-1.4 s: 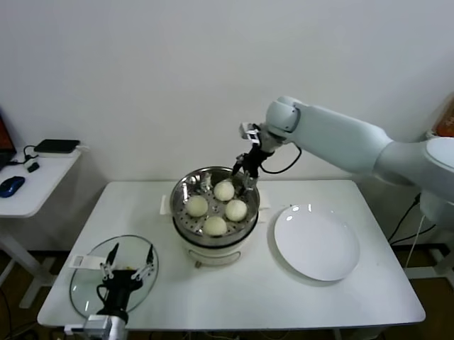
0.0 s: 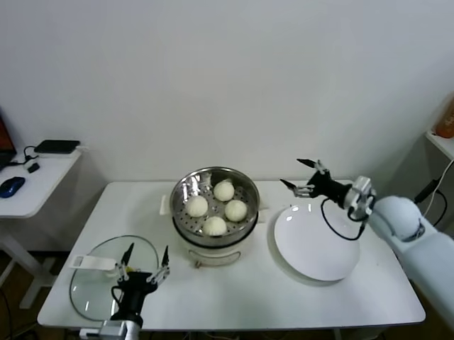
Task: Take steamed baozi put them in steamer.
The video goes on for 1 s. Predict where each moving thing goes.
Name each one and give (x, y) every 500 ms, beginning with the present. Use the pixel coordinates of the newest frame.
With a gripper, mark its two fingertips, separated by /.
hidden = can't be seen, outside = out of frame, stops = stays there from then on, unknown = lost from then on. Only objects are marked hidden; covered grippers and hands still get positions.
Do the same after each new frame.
robot's right gripper: (299, 156)/(285, 178) (313, 178)/(290, 192) (324, 217)/(298, 225)

